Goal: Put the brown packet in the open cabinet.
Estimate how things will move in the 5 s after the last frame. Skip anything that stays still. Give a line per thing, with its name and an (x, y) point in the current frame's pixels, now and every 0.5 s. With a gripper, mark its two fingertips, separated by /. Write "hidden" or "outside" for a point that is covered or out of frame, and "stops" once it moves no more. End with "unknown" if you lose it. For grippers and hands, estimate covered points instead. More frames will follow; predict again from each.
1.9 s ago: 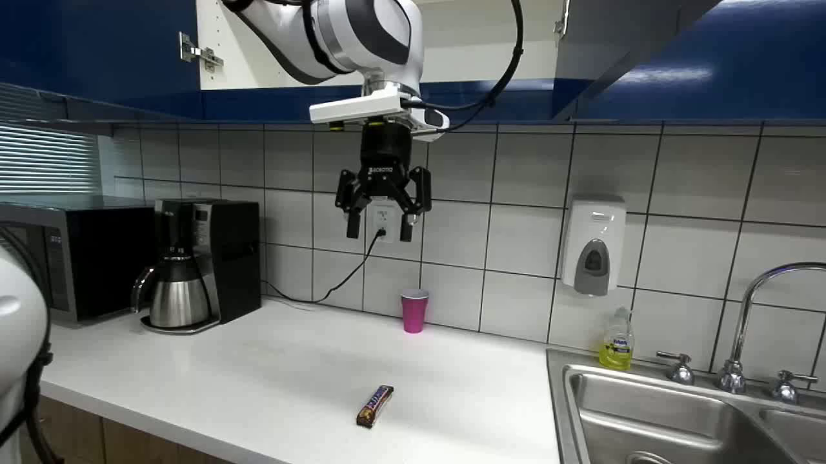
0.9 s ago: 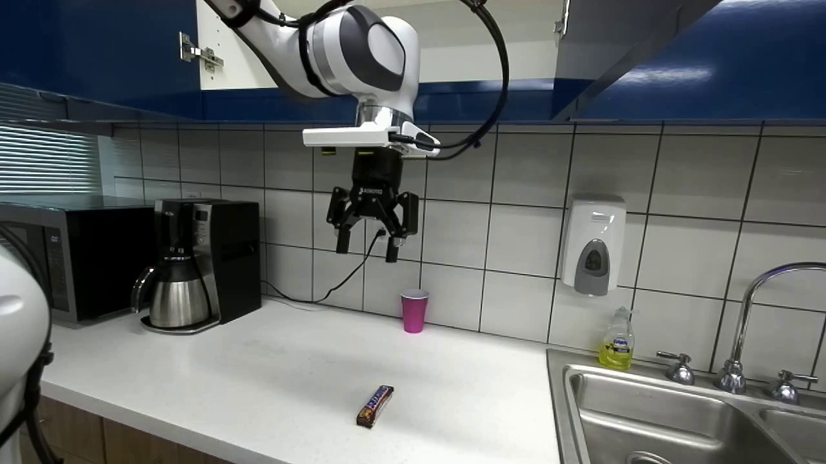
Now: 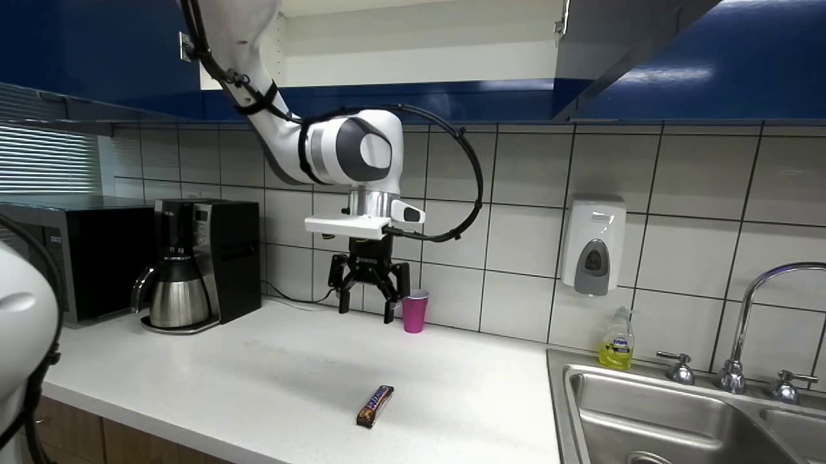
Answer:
gripper: (388, 322)/(345, 314) (387, 359)/(346, 350) (392, 383)/(352, 374) (395, 398)/(355, 390) (398, 401)/(359, 392) (398, 401)/(360, 392) (399, 401)/(361, 393) (398, 403)/(360, 394) (389, 408)/(364, 403) (380, 408)/(370, 405) (383, 401)/(374, 399)

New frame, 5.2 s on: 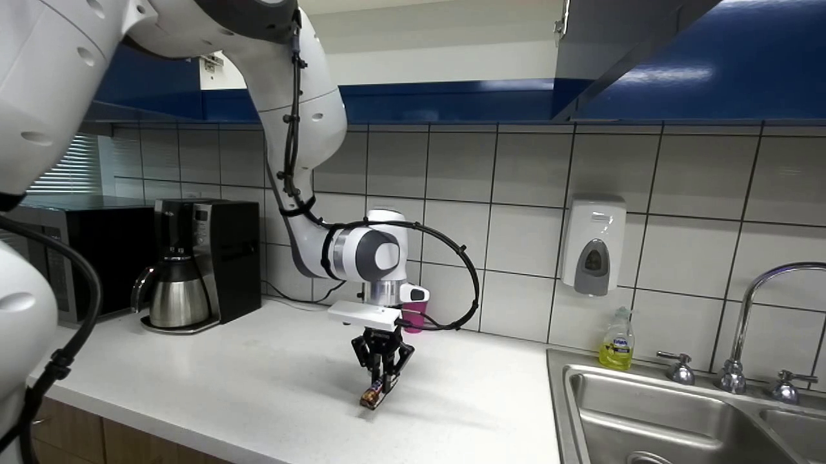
brown candy bar packet: (378, 392) (376, 376) (364, 366) (347, 340) (335, 270) (332, 161) (330, 66) (334, 29) (342, 29) (349, 41) (357, 53)
gripper: (386, 391)/(376, 389) (384, 375)/(374, 373) (373, 368)/(362, 366) (357, 346)/(345, 345) (346, 280)/(334, 279) (345, 162)/(333, 163) (342, 60)/(330, 62) (345, 26)/(335, 28) (355, 27)/(346, 29) (361, 42)/(352, 43) (365, 59)/(358, 60)

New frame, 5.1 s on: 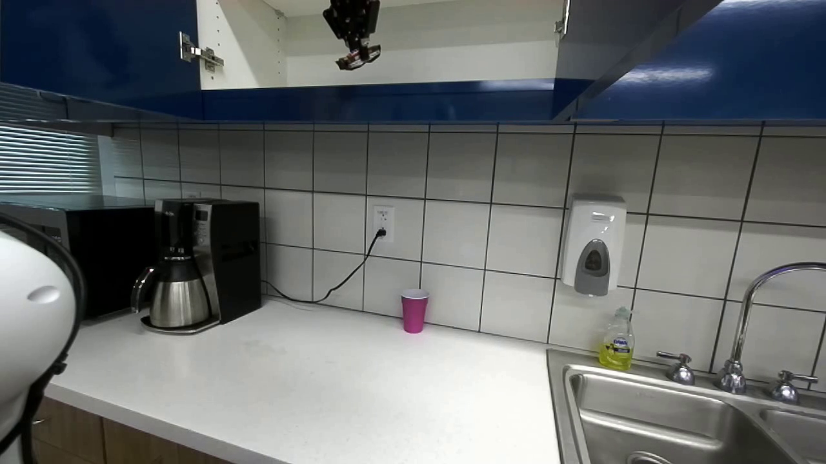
brown candy bar packet: (359, 57) (361, 68) (365, 75) (364, 79) stops
gripper: (366, 60)/(358, 61) (369, 68)/(361, 69) (372, 78)/(365, 79) (378, 84)/(364, 85) (388, 75)/(363, 78) (386, 60)/(360, 65) (377, 27)/(350, 36) (372, 22)/(340, 34) (353, 42)/(316, 54) (331, 92)/(288, 101) (306, 168)/(260, 174)

